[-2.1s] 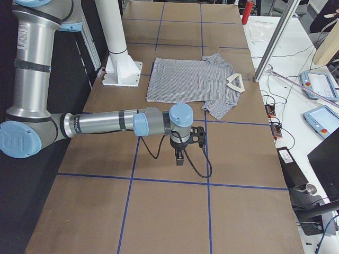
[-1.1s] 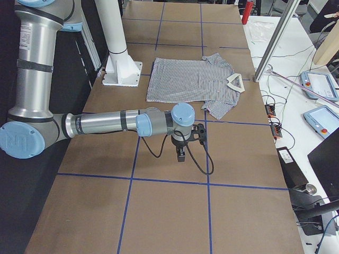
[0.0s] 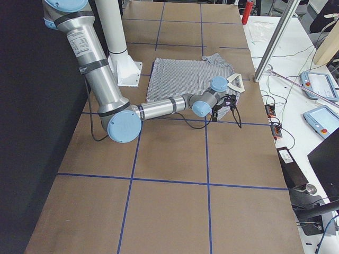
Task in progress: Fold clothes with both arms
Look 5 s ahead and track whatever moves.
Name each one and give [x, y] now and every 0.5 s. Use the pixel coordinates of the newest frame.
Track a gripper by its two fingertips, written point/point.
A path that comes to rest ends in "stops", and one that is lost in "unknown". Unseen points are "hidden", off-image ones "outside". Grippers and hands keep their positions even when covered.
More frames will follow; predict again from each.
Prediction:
robot's right gripper: [215, 108]/[214, 120] [220, 106]/[218, 116] [221, 111]/[219, 119] [221, 114]/[219, 121] [220, 115]/[219, 121] [220, 116]/[219, 122] [219, 118]/[219, 119] [220, 111]/[220, 111] [217, 97]/[217, 97] [221, 88]/[221, 88] [224, 87]/[224, 87]

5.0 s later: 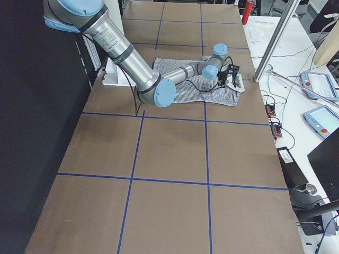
robot's left gripper: outside outside [198, 1]/[196, 2] [206, 25]/[206, 28] [216, 43]/[217, 47] [220, 51]/[221, 54] [219, 53]/[220, 55] [219, 53]/[219, 55] [218, 54]/[218, 55] [219, 54]/[219, 54] [216, 53]/[216, 53]
robot's right gripper: [224, 87]/[224, 87] [223, 85]/[222, 88] [219, 74]/[216, 84] [210, 74]/[207, 86] [206, 77]/[203, 89] stops

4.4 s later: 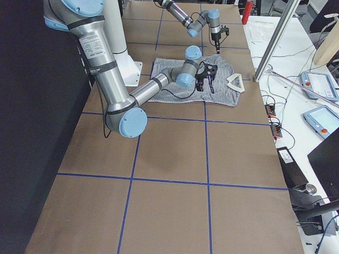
robot's left gripper: [218, 54]/[218, 55] [217, 53]/[217, 53] [215, 59]/[215, 59] [218, 64]/[218, 64] [220, 65]/[220, 65] [221, 66]/[221, 66] [217, 64]/[218, 66] [196, 57]/[197, 58] [188, 53]/[188, 54] stops
robot's right gripper: [206, 79]/[202, 91] [206, 79]/[202, 91] [206, 79]/[202, 90] [205, 79]/[202, 91] [205, 79]/[202, 91] [205, 79]/[202, 91] [204, 79]/[201, 90] [187, 76]/[181, 87] [164, 82]/[157, 90] [156, 93]/[149, 99] [155, 95]/[148, 102]

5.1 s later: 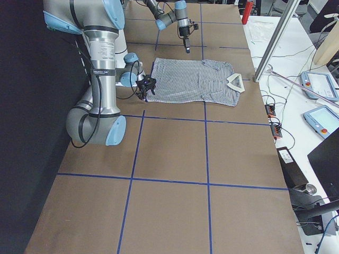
robot's left gripper: [188, 53]/[189, 54] [188, 53]/[189, 54] [188, 53]/[189, 54] [188, 53]/[189, 54] [187, 53]/[188, 54] [170, 55]/[172, 57] [163, 55]/[165, 58] [161, 56]/[162, 59] [159, 57]/[160, 60] stops
robot's right gripper: [154, 95]/[147, 102] [152, 96]/[146, 103] [152, 98]/[146, 103] [150, 100]/[148, 101] [149, 97]/[149, 98] [149, 95]/[149, 95] stops

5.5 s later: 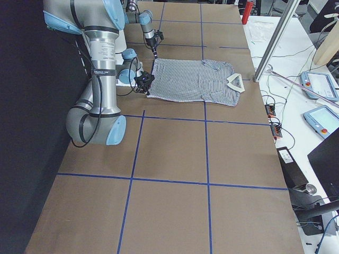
striped polo shirt: [194, 81] [192, 80] [189, 79] [188, 78] [194, 79] [200, 80] [204, 80] stops
robot's left gripper: [157, 59]/[157, 59] [153, 54]/[153, 54] [145, 48]/[145, 48] [151, 44]/[151, 44] [180, 44]/[180, 44] [201, 47]/[201, 47] [210, 51]/[210, 51] [213, 52]/[213, 52] [214, 53]/[214, 53] [213, 54]/[214, 54] [211, 54]/[212, 55]
robot's right gripper: [149, 95]/[149, 95] [147, 92]/[147, 92] [142, 87]/[142, 87] [150, 80]/[150, 80] [176, 80]/[175, 80] [205, 87]/[205, 87] [220, 92]/[220, 92] [225, 96]/[225, 96] [225, 95]/[225, 95] [223, 91]/[221, 94] [214, 89]/[211, 93]

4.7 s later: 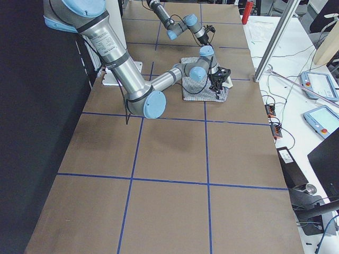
striped polo shirt: [205, 80] [205, 80] [205, 80] [205, 80] [205, 80] [205, 80] [205, 80] [195, 85] [183, 91] [173, 95] [173, 95]
robot's left gripper: [213, 54]/[214, 54] [209, 53]/[210, 54] [208, 53]/[209, 54] [208, 54]/[208, 54] [208, 54]/[208, 54] [207, 54]/[208, 54] [207, 54]/[208, 54] [207, 53]/[208, 54] [203, 54]/[203, 55] [188, 56]/[189, 57] [170, 64]/[172, 65]
robot's right gripper: [221, 90]/[219, 94] [209, 88]/[205, 93] [192, 89]/[187, 95] [190, 92]/[184, 97] [189, 94]/[183, 100] [188, 95]/[183, 100] [186, 98]/[186, 98] [179, 98]/[179, 98] [147, 100]/[147, 100] [132, 101]/[128, 105] [149, 95]/[140, 104]

